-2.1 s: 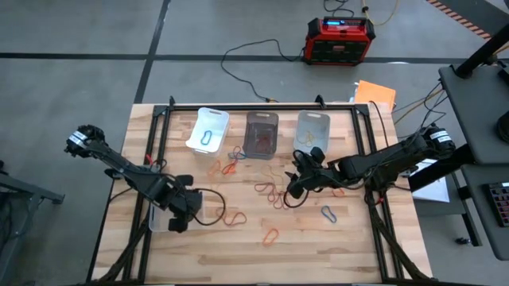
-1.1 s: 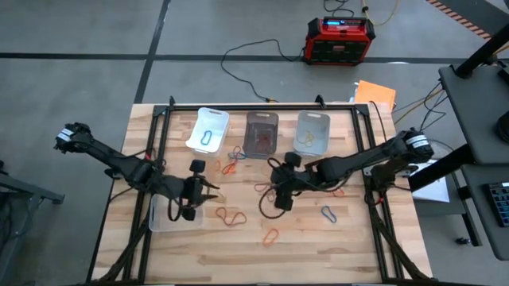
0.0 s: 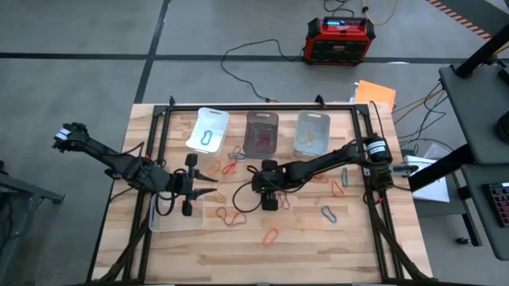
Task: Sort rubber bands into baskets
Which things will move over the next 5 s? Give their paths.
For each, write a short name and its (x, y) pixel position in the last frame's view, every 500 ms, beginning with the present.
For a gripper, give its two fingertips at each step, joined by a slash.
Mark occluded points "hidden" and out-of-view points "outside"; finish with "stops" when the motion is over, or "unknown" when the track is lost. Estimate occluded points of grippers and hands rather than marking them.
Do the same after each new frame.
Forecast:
red rubber band: hidden hidden hidden hidden hidden (239, 195) (236, 178) (248, 137) hidden hidden hidden
robot's left gripper: (218, 182)/(217, 188) (218, 182)/(217, 188) (218, 182)/(217, 188) (218, 182)/(217, 188) (218, 176)/(218, 182) (217, 173)/(217, 180) (214, 164)/(214, 170) stops
robot's right gripper: (259, 194)/(259, 183) (260, 193)/(260, 184) (260, 187)/(260, 187) (254, 188)/(254, 188) (244, 189)/(244, 189) (234, 191)/(234, 191) (231, 174)/(231, 174) (245, 127)/(245, 127) (260, 118)/(260, 118) stops

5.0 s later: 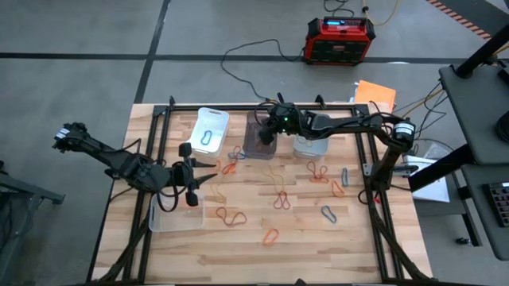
robot's left gripper: (216, 166)/(217, 172) (216, 166)/(217, 172) (216, 166)/(217, 172) (216, 166)/(217, 173) (216, 168)/(217, 174) (225, 177)/(226, 183) (220, 176)/(222, 180) (222, 177)/(225, 181) (218, 178)/(224, 183) (220, 179)/(224, 184) (225, 184)/(225, 184)
robot's right gripper: (261, 121)/(261, 121) (262, 136)/(262, 136) (263, 138)/(263, 138) (261, 141)/(264, 138) (257, 149)/(260, 145) (271, 168)/(272, 162) (274, 176)/(275, 170) stops

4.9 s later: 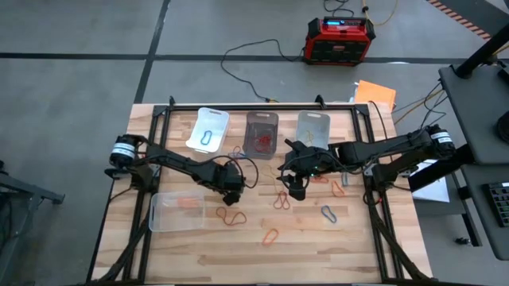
robot's left gripper: (224, 183)/(225, 183) (232, 189)/(232, 189) (223, 182)/(223, 182) (215, 179)/(219, 183) (213, 181)/(216, 185) (219, 188)/(219, 188) (231, 194)/(231, 194) (214, 178)/(217, 182) (211, 183)/(215, 188) (217, 188)/(217, 188) (235, 192)/(235, 192)

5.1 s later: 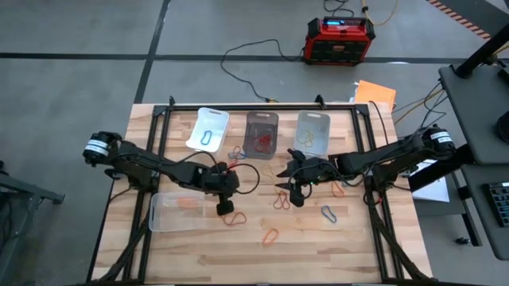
robot's left gripper: (236, 191)/(236, 191) (228, 188)/(229, 190) (226, 187)/(228, 191) (230, 193)/(230, 193) (242, 200)/(242, 200) (226, 189)/(226, 190) (219, 185)/(223, 191) (223, 191)/(223, 192) (232, 196)/(232, 196) (234, 197)/(234, 197) (227, 189)/(227, 189)
robot's right gripper: (275, 184)/(276, 177) (275, 185)/(276, 177) (275, 185)/(276, 177) (275, 185)/(276, 177) (275, 185)/(276, 178) (275, 185)/(276, 177) (275, 185)/(276, 177) (274, 187)/(274, 179) (265, 189)/(266, 181) (253, 192)/(254, 184) (243, 195)/(244, 187)

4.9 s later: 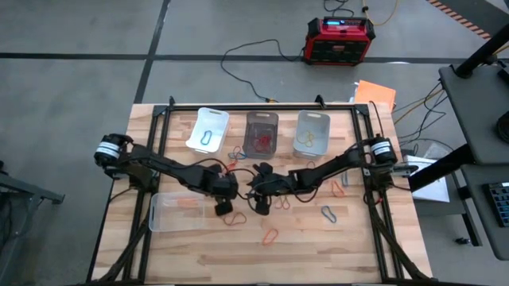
yellow rubber band: hidden hidden (222, 197) (222, 197) (225, 198) (233, 195) (249, 184) (295, 145) (300, 142) (305, 138) (306, 139)
robot's left gripper: (227, 191)/(227, 191) (223, 175)/(223, 175) (218, 165)/(218, 165) (215, 163)/(215, 163) (213, 161)/(213, 161) (214, 161)/(214, 161) (216, 161)/(216, 161) (218, 162)/(218, 162) stops
robot's right gripper: (245, 194)/(246, 186) (232, 198)/(233, 187) (229, 195)/(230, 187) (230, 194)/(230, 194) (227, 198)/(227, 198) (233, 191)/(233, 191) (247, 177)/(247, 177) (292, 134)/(292, 134) (313, 118)/(313, 118) (313, 119)/(315, 118) (303, 126)/(310, 123)

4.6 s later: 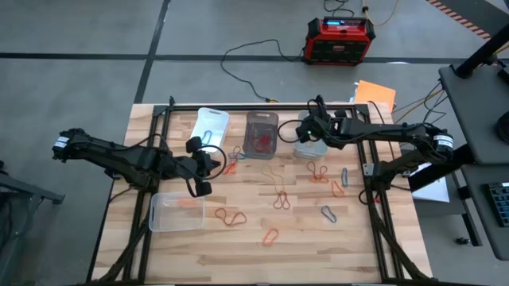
robot's left gripper: (221, 164)/(221, 164) (221, 164)/(221, 164) (221, 164)/(221, 164) (224, 168)/(224, 168) (225, 175)/(225, 175) (225, 176)/(225, 176) (225, 175)/(225, 175) (226, 175)/(226, 175) (230, 176)/(230, 176) (240, 189)/(240, 189) (244, 200)/(243, 203)
robot's right gripper: (313, 120)/(316, 119) (300, 128)/(307, 124) (290, 150)/(294, 146) (289, 172)/(291, 168) (306, 182)/(308, 180) (313, 180)/(317, 177) (309, 184)/(314, 180) (306, 183)/(310, 179) (305, 183)/(305, 183) (282, 192)/(282, 192) (263, 203)/(263, 203)

